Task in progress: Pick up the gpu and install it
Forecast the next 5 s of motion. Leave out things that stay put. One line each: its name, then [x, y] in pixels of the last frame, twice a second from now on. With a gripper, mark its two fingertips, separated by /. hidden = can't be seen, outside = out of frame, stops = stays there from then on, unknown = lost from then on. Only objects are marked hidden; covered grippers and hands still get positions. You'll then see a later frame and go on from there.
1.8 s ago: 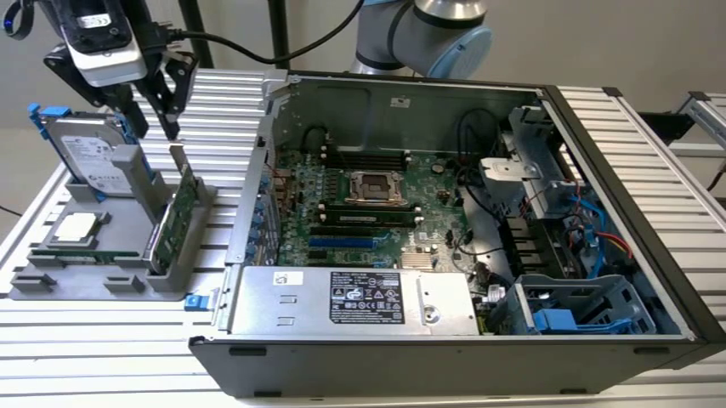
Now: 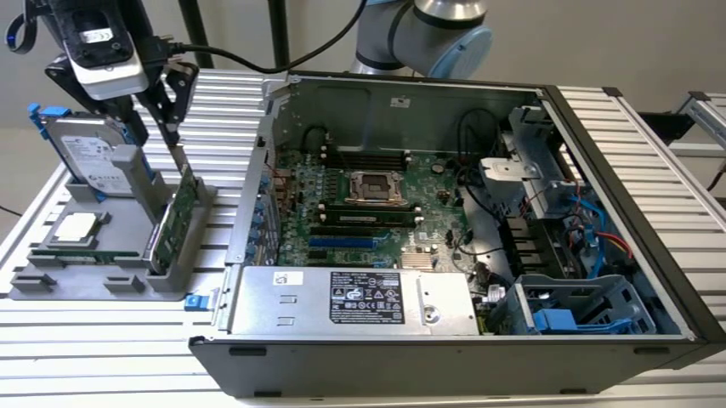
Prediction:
gripper: [193, 138]/[116, 133] [192, 141]/[114, 136] [191, 144]/[113, 139] [190, 146]/[112, 141] [189, 148]/[111, 142] [189, 148]/[111, 143] [189, 149]/[112, 144] [189, 150]/[112, 145] [189, 152]/[112, 147] [188, 155]/[111, 149] [186, 158]/[109, 152]

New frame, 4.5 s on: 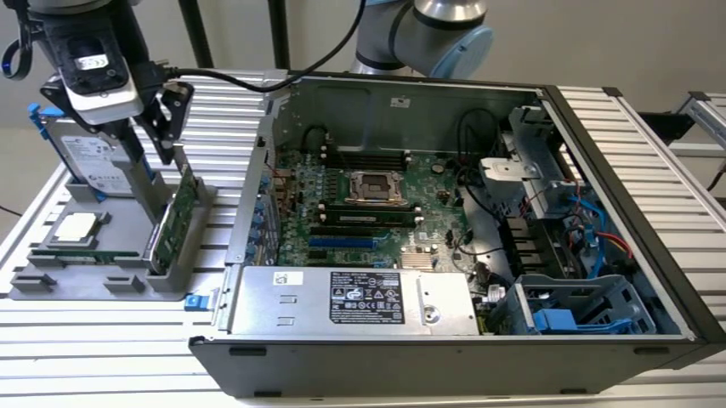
gripper: [188, 155]/[111, 149] [186, 158]/[109, 152] [185, 162]/[107, 155] [184, 165]/[106, 158] [183, 168]/[105, 161] [182, 172]/[105, 164] [181, 173]/[103, 166] stops

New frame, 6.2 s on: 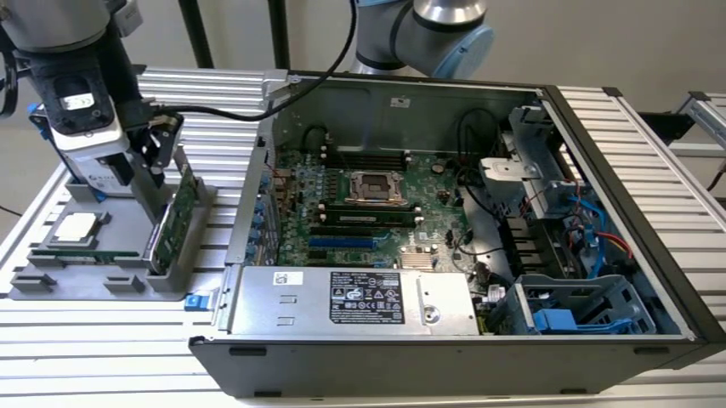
gripper: [178, 180]/[100, 173] [177, 182]/[100, 175] [178, 184]/[101, 177] [179, 186]/[103, 179] [179, 188]/[104, 181] [180, 188]/[104, 181] [180, 190]/[105, 183] [181, 191]/[106, 185] stops

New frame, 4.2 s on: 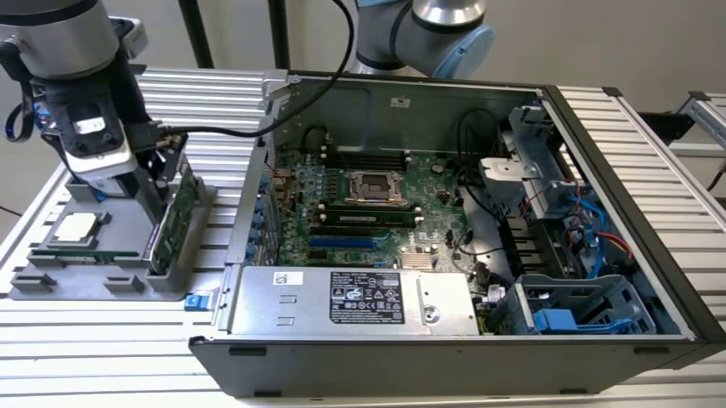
gripper: [181, 193]/[107, 186] [182, 194]/[108, 187] [182, 195]/[108, 189] [183, 197]/[109, 191] [183, 199]/[110, 192] [184, 200]/[111, 193] [185, 201]/[112, 195] [185, 203]/[113, 197] [186, 205]/[114, 198] stops

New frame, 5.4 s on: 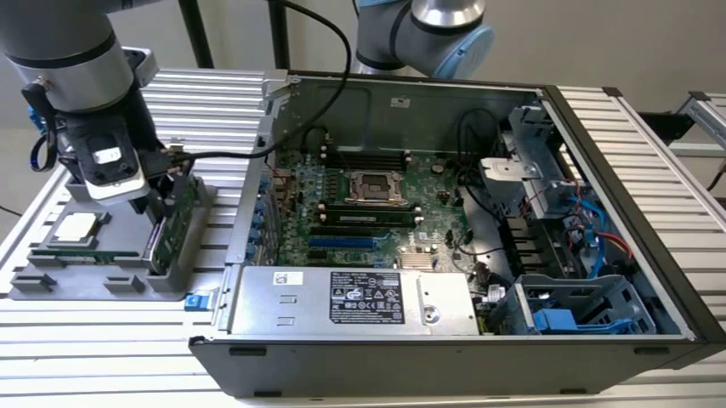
gripper: [188, 210]/[118, 204] [189, 212]/[119, 206] [190, 214]/[120, 208] [191, 216]/[122, 210] [192, 218]/[123, 212] [192, 219]/[124, 213] stops

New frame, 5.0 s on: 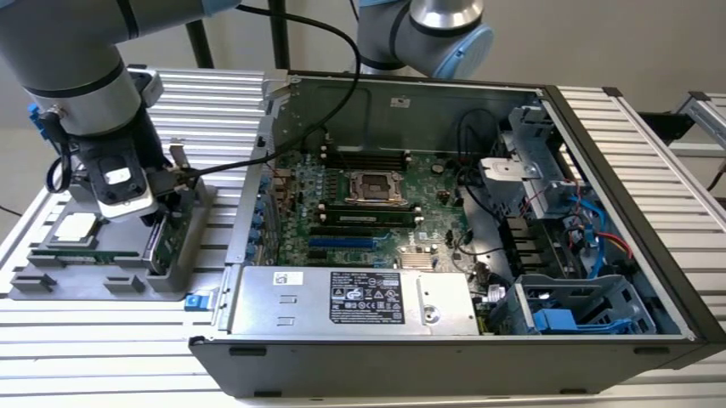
gripper: [195, 222]/[127, 217] [195, 222]/[128, 217] [195, 222]/[128, 217] [191, 222]/[132, 218] [165, 225]/[165, 225] [165, 225]/[165, 225] [165, 225]/[165, 225] [165, 225]/[165, 225] [164, 223]/[164, 223] stops

